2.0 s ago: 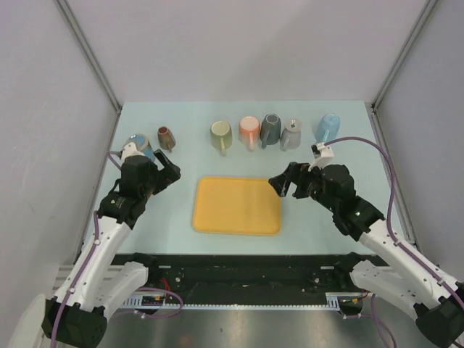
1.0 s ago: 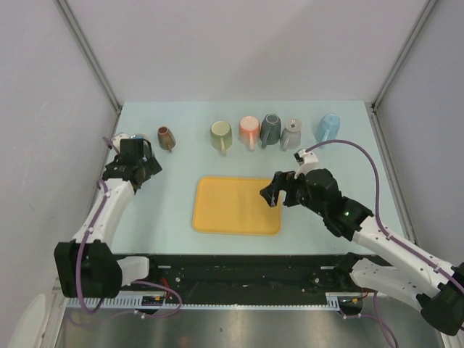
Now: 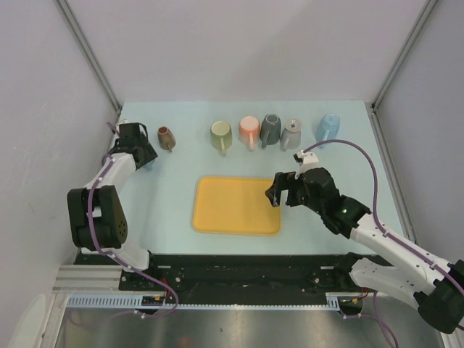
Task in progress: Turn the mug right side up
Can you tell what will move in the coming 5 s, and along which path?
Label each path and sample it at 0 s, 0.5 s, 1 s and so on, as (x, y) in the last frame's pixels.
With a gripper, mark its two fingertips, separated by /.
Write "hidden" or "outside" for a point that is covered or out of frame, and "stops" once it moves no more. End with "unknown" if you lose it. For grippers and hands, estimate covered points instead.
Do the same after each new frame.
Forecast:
blue butterfly mug: (140, 151) (140, 151) (140, 151) (143, 150) (150, 148) (176, 146) (212, 147) (229, 152) (233, 151) (230, 149) (229, 148)
robot's left gripper: (136, 165)/(150, 157) (138, 161)/(150, 154) (142, 158)/(146, 156) (143, 160)/(147, 158) (145, 157)/(149, 154) (182, 153)/(184, 150) (212, 160)/(212, 160) (223, 168)/(223, 167) (226, 168)/(227, 167) (229, 169)/(230, 169) (229, 170)/(230, 170)
robot's right gripper: (267, 192)/(289, 188) (267, 192)/(289, 188) (267, 192)/(290, 188) (267, 192)/(290, 188) (267, 191)/(289, 188) (249, 185)/(264, 182) (237, 186)/(241, 183) (230, 182)/(234, 181) (227, 175)/(230, 174) (230, 168)/(231, 167) (232, 169)/(232, 168)

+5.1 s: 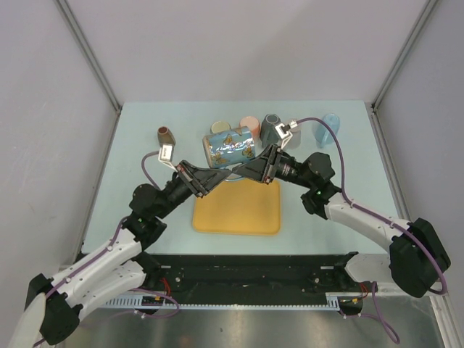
blue butterfly mug: (229, 148) (232, 149) (235, 156) (244, 167) (262, 179) (267, 179) (266, 180) (269, 180) (266, 185) (268, 182) (270, 181)
robot's left gripper: (230, 170)/(230, 170) (232, 170)/(232, 170) (234, 177)/(236, 176) (222, 184)/(224, 182) (212, 191)/(217, 189) (201, 194)/(210, 191) (198, 196)/(207, 193) (198, 198)/(208, 194) stops
robot's right gripper: (232, 170)/(232, 169) (235, 171)/(236, 171) (237, 176)/(238, 176) (249, 178)/(251, 178) (267, 193)/(270, 193) (272, 193)/(276, 192) (267, 193)/(272, 192) (271, 193)/(275, 192) (267, 197)/(271, 196) (269, 193)/(273, 193) (272, 194)/(276, 193)

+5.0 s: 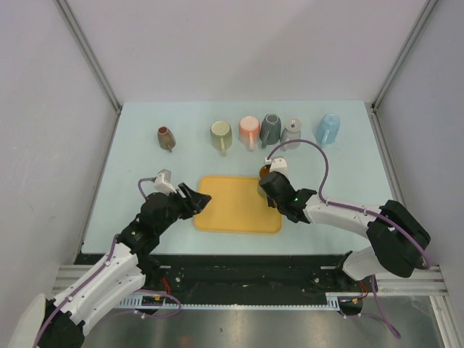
robot's left gripper: (199, 200)/(209, 196) (199, 200)/(209, 196) (202, 180)/(213, 175) (189, 152)/(200, 142) (173, 151)/(182, 141) (180, 154)/(191, 144) (150, 147)/(175, 140) (156, 151)/(175, 146) (163, 148)/(176, 144) stops
robot's right gripper: (272, 194)/(276, 193) (269, 194)/(283, 191) (272, 176)/(291, 174) (265, 190)/(285, 185) (270, 184)/(290, 178) (273, 177)/(297, 174) (279, 173)/(302, 172) (274, 175)/(297, 173) stops

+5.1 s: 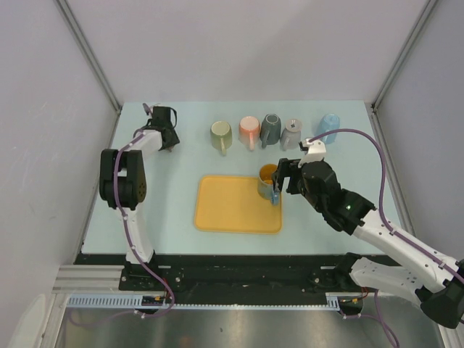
small brown striped mug: (166, 138) (166, 138) (166, 138) (166, 138) (172, 139) (188, 139) (203, 139) (209, 144) (214, 149) (216, 152) (216, 154)
robot's left gripper: (165, 146)/(173, 142) (163, 145)/(170, 142) (167, 144)/(169, 143) (168, 143)/(169, 142) (168, 141)/(169, 141) (192, 145)/(192, 144) (211, 155)/(211, 154) (219, 162)/(219, 162) (222, 164)/(222, 164) stops
robot's right gripper: (273, 174)/(295, 172) (273, 173)/(295, 171) (273, 173)/(295, 171) (272, 173)/(295, 171) (268, 172)/(290, 170) (247, 173)/(262, 171) (228, 172)/(233, 171) (223, 170)/(226, 169) (220, 168)/(222, 167) stops

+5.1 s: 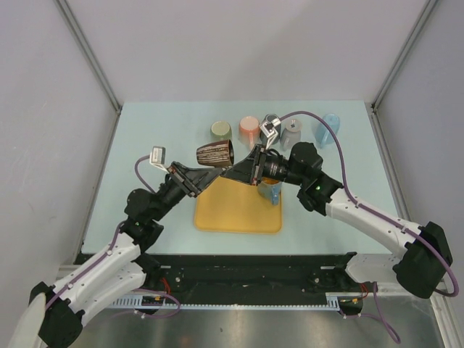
small brown striped mug: (216, 154) (222, 153) (234, 164) (240, 189) (237, 185) (236, 180) (238, 175) (245, 177) stops
robot's left gripper: (222, 169)/(222, 168) (219, 175)/(218, 175) (201, 188)/(208, 185) (201, 200)/(212, 194) (200, 200)/(211, 194) (171, 188)/(192, 178) (166, 188)/(187, 176) (169, 190)/(190, 177) stops
robot's right gripper: (223, 172)/(223, 172) (226, 171)/(226, 171) (239, 184)/(239, 184) (247, 205)/(247, 205) (244, 199)/(244, 199) (228, 191)/(228, 191) (243, 187)/(243, 187) (250, 189)/(250, 189) (253, 189)/(253, 189) (251, 189)/(256, 188) (248, 191)/(256, 187)

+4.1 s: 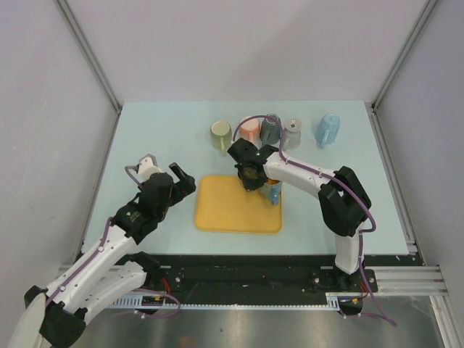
robot's left gripper: (171, 190)/(192, 178) (172, 191)/(192, 178) (172, 191)/(192, 179) (171, 190)/(190, 177) (169, 190)/(189, 177) (170, 191)/(190, 178) (170, 191)/(190, 178) (170, 191)/(190, 178) (171, 192)/(190, 179) (171, 186)/(192, 173) (202, 141)/(225, 136)
robot's right gripper: (253, 188)/(253, 188) (250, 190)/(256, 187) (247, 191)/(256, 187) (230, 181)/(230, 181) (233, 178)/(233, 178) (235, 176)/(235, 176) (238, 179)/(238, 179) (241, 182)/(241, 182) (236, 184)/(237, 183) (255, 147)/(261, 146) (276, 163)/(287, 162)

